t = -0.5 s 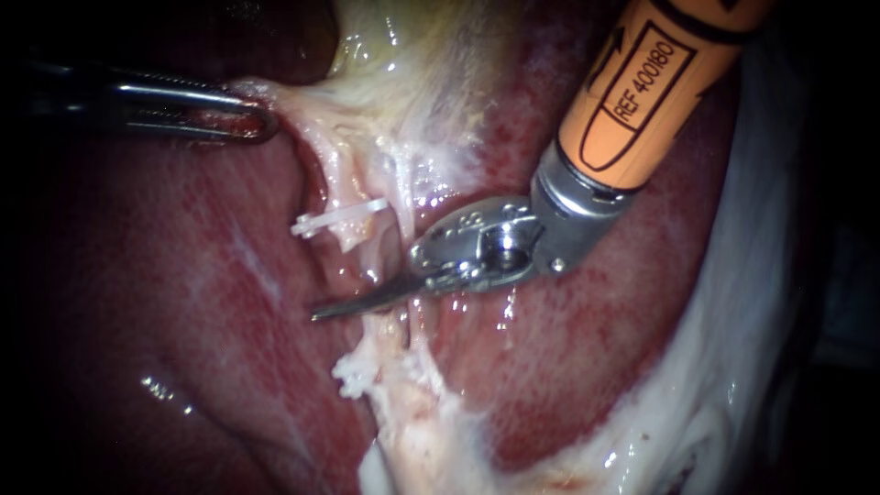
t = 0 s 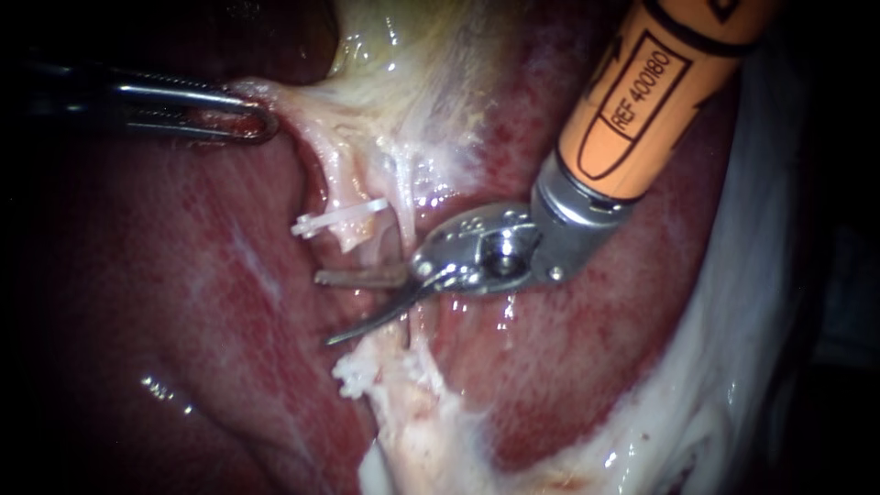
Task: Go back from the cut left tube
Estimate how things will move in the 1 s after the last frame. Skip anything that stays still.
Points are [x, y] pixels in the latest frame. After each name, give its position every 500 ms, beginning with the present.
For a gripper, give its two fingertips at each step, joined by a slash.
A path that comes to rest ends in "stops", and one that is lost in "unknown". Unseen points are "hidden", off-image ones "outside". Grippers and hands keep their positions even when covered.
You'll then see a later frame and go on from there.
right gripper: [315, 278]/[326, 342] [435, 268]/[438, 349] [529, 234]/[531, 319]

